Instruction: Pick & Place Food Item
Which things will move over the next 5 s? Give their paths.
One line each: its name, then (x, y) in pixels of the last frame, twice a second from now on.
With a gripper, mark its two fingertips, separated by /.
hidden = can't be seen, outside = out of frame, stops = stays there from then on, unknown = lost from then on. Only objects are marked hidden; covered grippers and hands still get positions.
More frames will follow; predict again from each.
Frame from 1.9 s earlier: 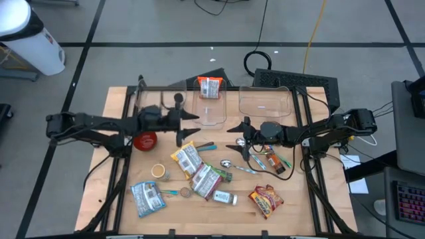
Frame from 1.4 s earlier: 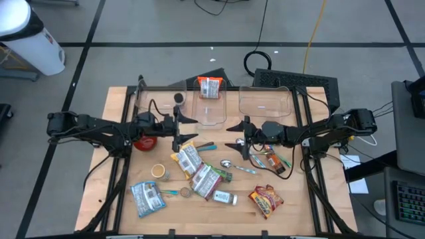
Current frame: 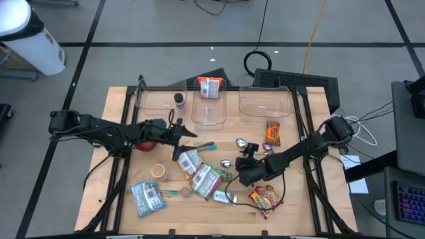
robot's left gripper: (198, 137)/(197, 149) (204, 142)/(203, 153) (205, 141)/(204, 152) (205, 141)/(204, 152) (205, 134)/(205, 145) (207, 115)/(209, 126) (209, 97)/(211, 108) (207, 89)/(210, 100) stops
robot's right gripper: (238, 164)/(241, 151) (243, 159)/(247, 149) (245, 153)/(247, 149) (245, 151)/(245, 151) (244, 138)/(244, 138) (253, 114)/(253, 114) (257, 94)/(257, 94) (248, 96)/(248, 96) (248, 98)/(248, 98) (253, 104)/(253, 104) (251, 109)/(251, 109)

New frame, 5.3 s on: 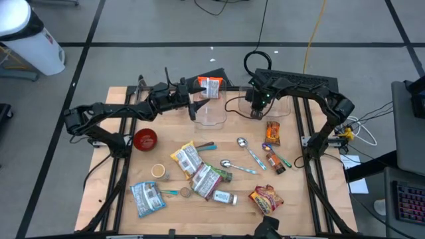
robot's left gripper: (207, 89)/(210, 100) (207, 89)/(210, 100) (207, 90)/(210, 101) (207, 90)/(210, 101) (207, 90)/(210, 101) (207, 93)/(210, 104) (210, 114)/(211, 125) (209, 143)/(206, 155) (196, 154)/(195, 166) (170, 134)/(171, 147) (161, 148)/(162, 161)
robot's right gripper: (252, 109)/(252, 109) (252, 109)/(252, 109) (252, 112)/(252, 112) (252, 113)/(252, 112) (253, 108)/(254, 104) (254, 104)/(256, 100) (237, 131)/(237, 127) (233, 155)/(233, 150) (222, 167)/(222, 162) (219, 169)/(218, 164) (219, 169)/(218, 164)

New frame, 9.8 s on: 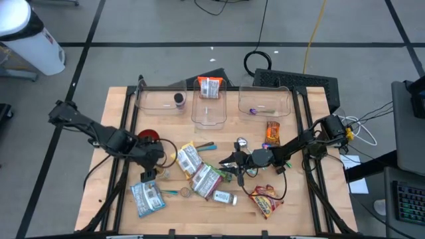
spice jar with tan lid: (161, 173) (161, 173) (161, 173) (161, 173) hidden hidden hidden hidden hidden (167, 101) (169, 95)
robot's left gripper: (158, 155)/(159, 172) (158, 157)/(160, 175) (158, 159)/(160, 176) (159, 159)/(161, 177) (160, 160)/(162, 178) (161, 159)/(162, 177) (159, 159)/(161, 177) (159, 162)/(159, 175) (160, 150)/(160, 163) (164, 111)/(165, 125) (163, 84)/(167, 95)

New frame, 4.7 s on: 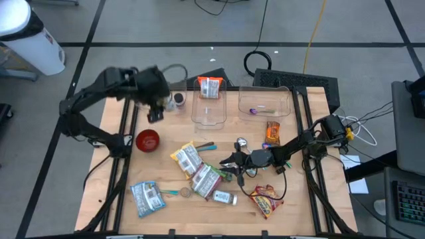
spice jar with tan lid: (167, 101) (170, 91) (174, 82) (176, 75) (172, 76) (174, 77) (175, 80) (175, 85) (175, 89) stops
robot's left gripper: (160, 95)/(164, 108) (165, 78)/(169, 89) (169, 71)/(175, 79) (175, 65)/(184, 71) (164, 69)/(174, 74) (167, 70)/(178, 73) (169, 77)/(180, 80) (169, 84)/(180, 87) (170, 88)/(181, 90) (173, 87)/(183, 89) (174, 87)/(184, 89)
robot's right gripper: (220, 169)/(219, 164) (221, 171)/(221, 166) (223, 172)/(223, 167) (219, 154)/(220, 149) (219, 158)/(220, 153) (222, 169)/(222, 165) (225, 177)/(225, 172) stops

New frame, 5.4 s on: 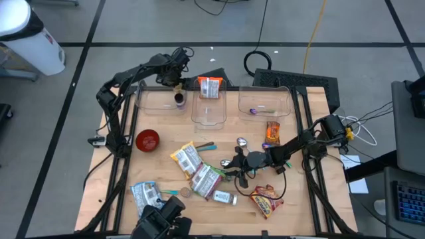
robot's left gripper: (174, 87)/(184, 89) (172, 86)/(185, 89) (169, 74)/(183, 79) (175, 70)/(188, 79) (192, 118)/(193, 131) (197, 133)/(198, 149) (201, 134)/(202, 150) (183, 137)/(189, 149) (180, 141)/(186, 150) (181, 146)/(185, 153) (182, 148)/(183, 150)
robot's right gripper: (224, 174)/(224, 169) (224, 174)/(224, 169) (224, 174)/(224, 169) (222, 167)/(222, 162) (219, 165)/(219, 161) (216, 149)/(216, 145) (220, 148)/(219, 143) (223, 147)/(222, 142) stops

